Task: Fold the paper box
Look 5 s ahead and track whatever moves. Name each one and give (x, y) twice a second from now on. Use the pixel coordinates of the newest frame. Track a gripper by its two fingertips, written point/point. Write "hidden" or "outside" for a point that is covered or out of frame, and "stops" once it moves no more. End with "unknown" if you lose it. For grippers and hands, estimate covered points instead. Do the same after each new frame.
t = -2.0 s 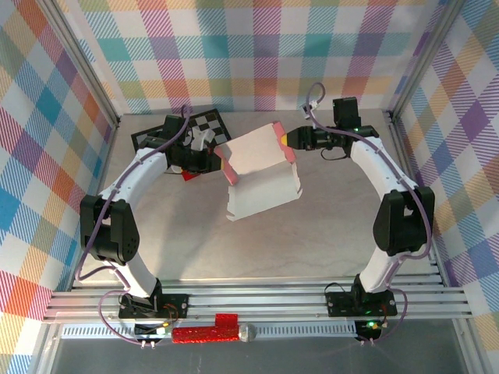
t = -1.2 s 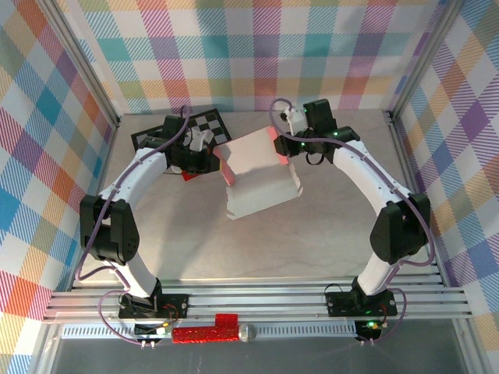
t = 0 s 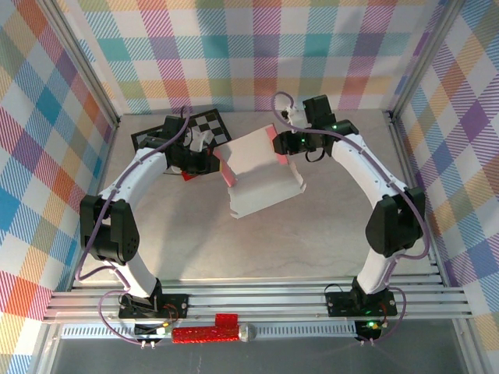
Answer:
pink paper box: (260, 168) (261, 169) (262, 167) (263, 166) (262, 168) (260, 180) (258, 193) (257, 198) (256, 205) (258, 210) (258, 210)
robot's left gripper: (222, 169)/(222, 169) (222, 170)/(222, 170) (226, 170)/(226, 170) (226, 170)/(226, 170) (226, 169)/(226, 169) (228, 181)/(228, 181) (227, 195)/(229, 195) (229, 197)/(230, 196) (224, 200)/(224, 200) (224, 201)/(224, 201) (225, 205)/(225, 205)
robot's right gripper: (274, 147)/(282, 145) (275, 145)/(280, 143) (282, 145)/(283, 145) (277, 141)/(282, 140) (282, 142)/(282, 142) (285, 163)/(285, 163) (285, 187)/(285, 187) (284, 186)/(284, 186) (284, 189)/(285, 189) stops

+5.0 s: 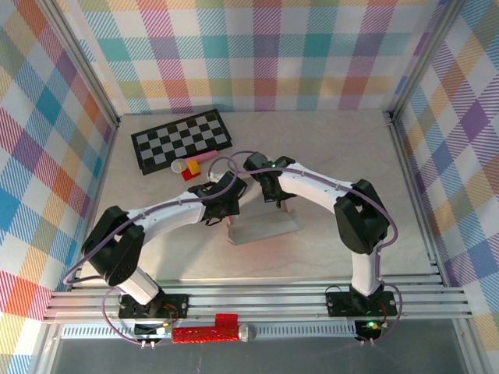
pink paper box: (258, 210) (257, 209) (254, 209) (252, 210) (253, 209) (254, 207) (265, 197) (265, 198) stops
robot's left gripper: (225, 205)/(225, 205) (224, 208)/(227, 208) (222, 206)/(222, 206) (221, 205)/(224, 205) (215, 195)/(226, 193) (214, 198)/(226, 197) (192, 178)/(203, 174) (211, 218)/(218, 214) (225, 208)/(231, 204) (228, 199)/(235, 195) (230, 194)/(237, 189)
robot's right gripper: (283, 192)/(283, 192) (282, 193)/(283, 193) (280, 193)/(280, 193) (279, 195)/(280, 195) (280, 196)/(280, 196) (279, 197)/(280, 197) (295, 203)/(296, 203) (283, 224)/(284, 224) (276, 213)/(285, 227) (245, 186)/(259, 191) (239, 193)/(250, 194)

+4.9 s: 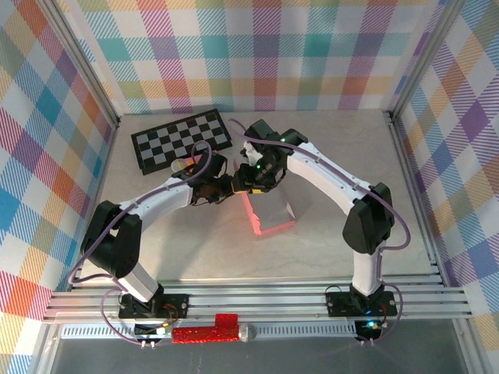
pink paper box: (264, 202) (267, 199) (268, 196) (270, 193) (271, 190) (272, 189) (272, 189) (272, 189) (271, 188) (270, 186) (269, 184)
robot's left gripper: (230, 194)/(237, 190) (228, 191)/(237, 185) (209, 191)/(220, 186) (206, 203)/(218, 200) (209, 205)/(222, 202) (221, 179)/(235, 180) (224, 177)/(238, 178) (226, 176)/(239, 177) (229, 173)/(240, 175) (235, 173)/(240, 174) (236, 173)/(238, 173)
robot's right gripper: (236, 192)/(249, 192) (244, 189)/(245, 189) (260, 159)/(260, 159) (266, 157)/(266, 158) (268, 146)/(279, 161) (314, 150)/(332, 152) (306, 165)/(322, 164) (299, 162)/(310, 159) (296, 162)/(302, 161) (297, 163)/(298, 162) (297, 162)/(297, 162)

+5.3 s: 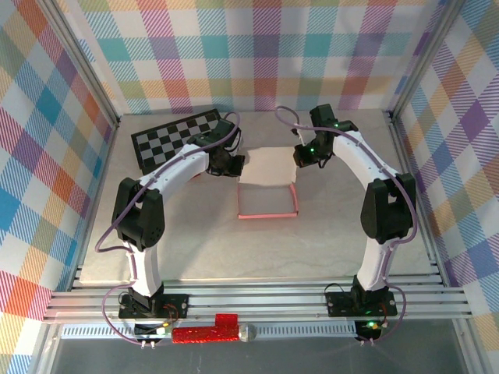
pink paper box: (268, 183) (264, 181) (260, 179) (258, 182) (257, 188) (256, 191) (255, 197) (258, 198) (260, 199) stops
robot's left gripper: (237, 172)/(237, 172) (235, 169)/(235, 169) (234, 163)/(234, 163) (233, 167)/(233, 167) (231, 176)/(231, 176) (230, 183)/(230, 183) (233, 187)/(233, 187) (233, 188)/(233, 188) stops
robot's right gripper: (296, 162)/(297, 162) (290, 159)/(291, 159) (286, 153)/(286, 153) (287, 165)/(288, 165) (284, 171)/(284, 171) (283, 181)/(285, 180) (275, 191)/(292, 194) (281, 173)/(292, 188) (274, 175)/(278, 192) (273, 178)/(274, 186) (274, 186)/(274, 186)

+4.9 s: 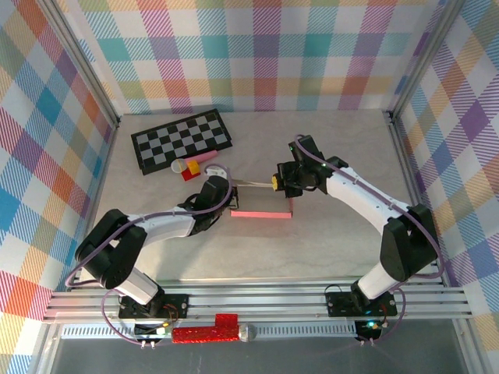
robot's left gripper: (234, 190)/(234, 190) (221, 194)/(232, 193) (211, 186)/(225, 180) (226, 201)/(236, 194) (231, 204)/(238, 198) (235, 206)/(238, 203) (232, 208)/(236, 206) (229, 209)/(234, 206) (229, 210)/(234, 207) (228, 210)/(234, 207) (221, 209)/(231, 204)
robot's right gripper: (274, 184)/(274, 185) (274, 190)/(274, 191) (274, 198)/(274, 199) (275, 203)/(275, 204) (275, 204)/(275, 205) (275, 205)/(275, 207) (287, 196)/(298, 211) (285, 195)/(294, 201) (282, 202)/(289, 206) (283, 204)/(286, 206) (284, 207)/(287, 209)

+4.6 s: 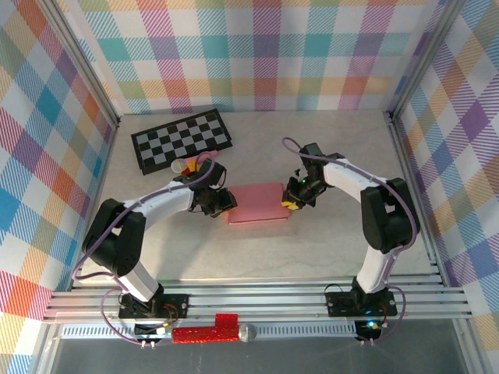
pink paper box: (257, 203) (258, 203) (259, 202) (260, 202) (260, 202) (259, 202) (258, 202) (258, 201) (257, 196) (253, 193) (251, 190)
robot's left gripper: (226, 211)/(234, 207) (222, 208)/(232, 204) (224, 205)/(232, 203) (226, 205)/(231, 204) (226, 205)/(231, 204) (226, 206)/(231, 205) (222, 198)/(230, 196) (228, 200)/(231, 199) (228, 200)/(229, 200) (225, 198)/(226, 197) (223, 197)/(224, 197)
robot's right gripper: (283, 205)/(286, 206) (284, 207)/(287, 209) (285, 208)/(288, 210) (284, 207)/(295, 211) (285, 208)/(301, 212) (284, 211)/(296, 215) (284, 210)/(290, 212) (279, 203)/(293, 208) (277, 201)/(289, 209) (273, 191)/(282, 200) (272, 189)/(282, 198)

